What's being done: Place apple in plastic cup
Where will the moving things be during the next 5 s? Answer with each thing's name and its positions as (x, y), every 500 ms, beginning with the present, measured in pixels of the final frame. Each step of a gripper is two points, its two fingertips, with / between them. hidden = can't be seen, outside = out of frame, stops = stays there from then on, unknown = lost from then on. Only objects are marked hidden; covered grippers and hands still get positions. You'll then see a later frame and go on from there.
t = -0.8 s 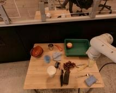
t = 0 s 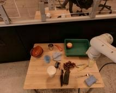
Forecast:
robot's right gripper: (89, 67)/(86, 54) (89, 67)/(86, 54) (89, 67)/(86, 54) (89, 65)/(86, 52) (83, 55)/(81, 43) (78, 50)/(78, 39) (78, 50)/(77, 39) (76, 49)/(76, 39) (75, 48)/(75, 39) (74, 49)/(75, 40) (72, 50)/(73, 41)

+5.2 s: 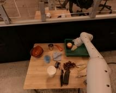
red-yellow apple: (69, 45) (69, 45) (69, 46) (70, 43) (67, 44) (56, 49) (48, 53) (47, 54) (47, 55) (46, 56) (46, 56)
robot's right gripper: (71, 50)/(72, 41) (70, 50)/(70, 42) (69, 48)/(69, 44) (71, 45)/(71, 41) (68, 46)/(67, 42) (58, 50)/(57, 46) (49, 54)/(47, 50) (49, 55)/(46, 51) (48, 56)/(46, 52) (48, 57)/(45, 53) (50, 60)/(43, 50)

